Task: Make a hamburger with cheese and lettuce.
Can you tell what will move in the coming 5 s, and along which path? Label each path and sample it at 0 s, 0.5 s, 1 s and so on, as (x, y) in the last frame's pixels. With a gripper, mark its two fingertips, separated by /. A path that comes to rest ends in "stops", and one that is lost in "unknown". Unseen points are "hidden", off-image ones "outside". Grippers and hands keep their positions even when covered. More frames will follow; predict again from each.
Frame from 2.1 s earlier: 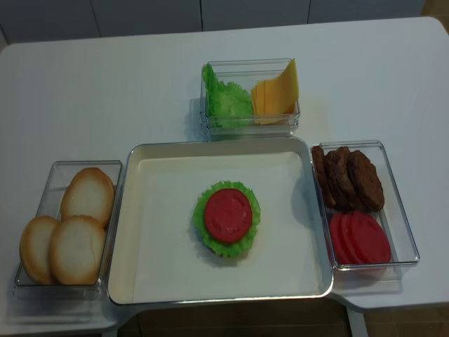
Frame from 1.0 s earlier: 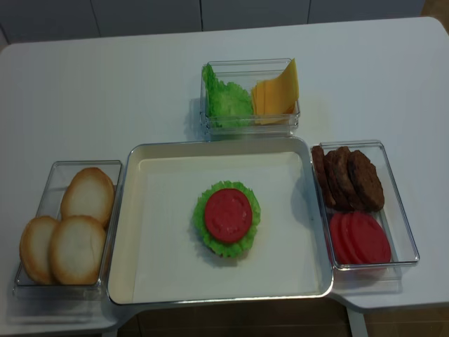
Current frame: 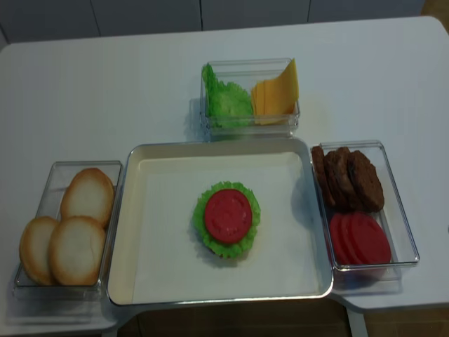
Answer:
brown burger patty: (323, 176) (323, 176) (323, 176) (323, 176) (323, 176) (325, 174) (330, 167) (342, 158) (309, 161) (277, 173) (249, 186)
black robot gripper: outside (423, 104)/(441, 102) (352, 123)/(370, 120) (316, 143)/(333, 140) (315, 161)/(330, 158) (317, 169)/(329, 166) (325, 159)/(335, 157) (336, 162)/(347, 159) (301, 176)/(313, 172) (271, 186)/(280, 180) (245, 195)/(252, 188)

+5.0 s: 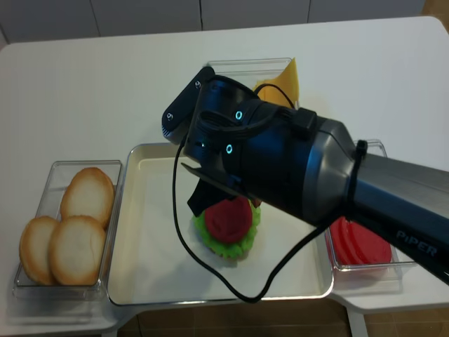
brown burger patty: (250, 185) (246, 197) (245, 199) (238, 205) (232, 212) (229, 214) stops
black robot gripper: (245, 194)/(253, 187) (241, 203)/(249, 196) (238, 206)/(250, 195) (227, 211)/(242, 196) (217, 216)/(235, 198) (259, 219)/(275, 202) (337, 221)/(346, 208) (415, 224)/(418, 215) outside outside outside

